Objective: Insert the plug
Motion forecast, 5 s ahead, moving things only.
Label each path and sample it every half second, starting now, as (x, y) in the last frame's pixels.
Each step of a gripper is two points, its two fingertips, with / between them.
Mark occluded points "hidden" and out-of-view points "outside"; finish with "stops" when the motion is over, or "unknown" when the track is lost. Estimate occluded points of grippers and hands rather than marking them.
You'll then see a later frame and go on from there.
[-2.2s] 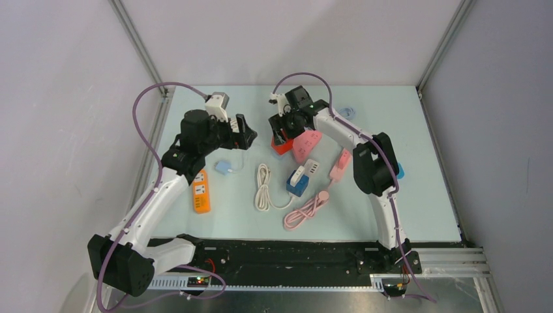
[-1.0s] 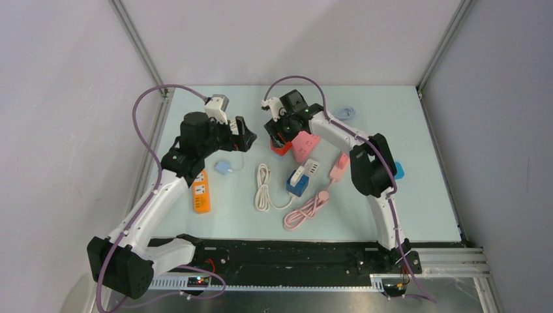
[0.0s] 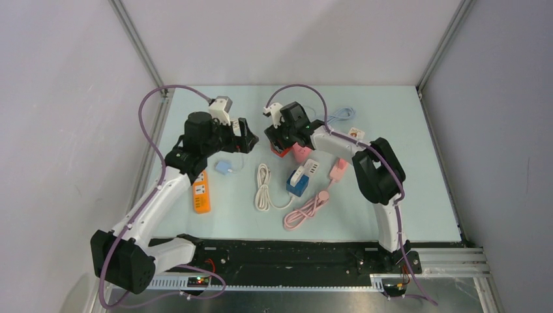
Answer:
robot's left gripper: (235, 135)/(257, 138) (236, 135)/(257, 138) (235, 135)/(257, 138) (234, 135)/(256, 138) (234, 135)/(256, 138) (233, 134)/(255, 137) (232, 135)/(254, 137) (223, 133)/(246, 134) (202, 125)/(226, 119) (192, 113)/(218, 106) (201, 115)/(225, 109)
robot's right gripper: (276, 148)/(286, 139) (276, 147)/(287, 138) (280, 148)/(296, 136) (282, 149)/(296, 139) (283, 149)/(293, 141) (279, 148)/(290, 139) (278, 147)/(290, 139) (278, 151)/(295, 138) (291, 116)/(313, 107) (369, 109)/(390, 122) (394, 146)/(406, 166)

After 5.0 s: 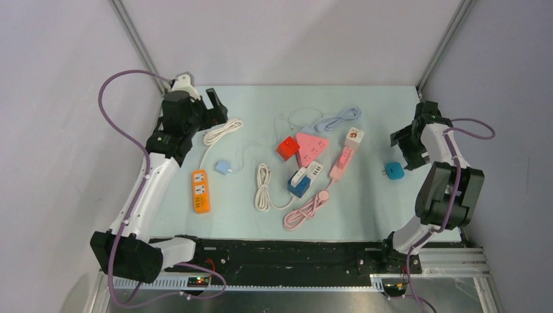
bright blue plug adapter: (394, 170) (394, 170) (393, 170) (388, 164) (386, 162) (371, 161) (350, 159) (328, 157) (306, 155) (285, 153) (263, 150)
robot's left gripper: (201, 115)/(225, 109) (204, 121)/(228, 114) (205, 125)/(228, 118) (210, 125)/(233, 119) (212, 126)/(234, 120) (211, 126)/(234, 120) (211, 126)/(234, 120) (213, 123)/(236, 118) (231, 108)/(252, 105) (261, 114)/(275, 114) (270, 134)/(275, 135)
robot's right gripper: (394, 147)/(406, 167) (391, 161)/(400, 180) (390, 161)/(399, 178) (378, 139)/(388, 151) (382, 151)/(394, 170) (379, 155)/(390, 174) (381, 159)/(388, 172) (368, 130)/(380, 142) (318, 101)/(334, 103) (266, 142)/(279, 132) (264, 145)/(277, 133)

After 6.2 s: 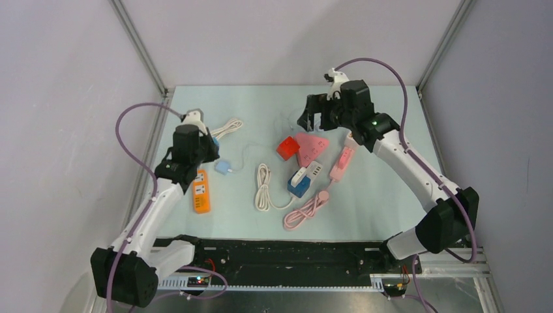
bright blue plug adapter: (212, 145) hidden hidden (198, 173) (198, 173) (199, 173) (199, 174) (201, 175) (206, 176) hidden hidden
orange power strip: (200, 191) (200, 191) (201, 191) (201, 190) (201, 190) (201, 190) (201, 191) (204, 192) (212, 193) stops
robot's left gripper: (214, 147)/(216, 147) (201, 168)/(204, 167) (194, 172)/(197, 171) (196, 165)/(199, 164) (198, 166)/(201, 165) (198, 166)/(201, 165) (199, 168)/(201, 168) (201, 168)/(204, 167) (207, 171)/(210, 169) stops
robot's right gripper: (298, 121)/(320, 117) (300, 121)/(319, 123) (302, 121)/(319, 123) (303, 120)/(321, 123) (305, 120)/(322, 123) (307, 120)/(324, 123) (309, 119)/(326, 123) (314, 116)/(331, 121) stops

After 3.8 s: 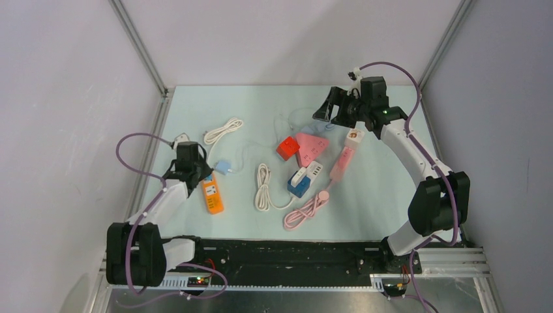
bright blue plug adapter: (206, 176) hidden hidden hidden hidden hidden (214, 181) stops
orange power strip: (212, 193) (213, 194) (213, 194) (216, 193) (218, 196) (219, 197) (219, 199) (219, 200) (221, 199) (222, 198) (228, 195)
robot's left gripper: (206, 170)/(208, 168) (207, 171)/(210, 170) (209, 172)/(211, 171) (213, 169)/(215, 168) (214, 172)/(217, 171) (214, 174)/(217, 173) (214, 175)/(217, 174) (217, 176)/(220, 175) stops
robot's right gripper: (315, 116)/(331, 121) (315, 117)/(331, 122) (314, 117)/(330, 122) (314, 117)/(329, 122) (294, 124)/(313, 124) (258, 169)/(275, 160) (232, 195)/(251, 181) (226, 228)/(245, 211) (215, 224)/(235, 211) (221, 211)/(235, 203) (226, 211)/(237, 203)

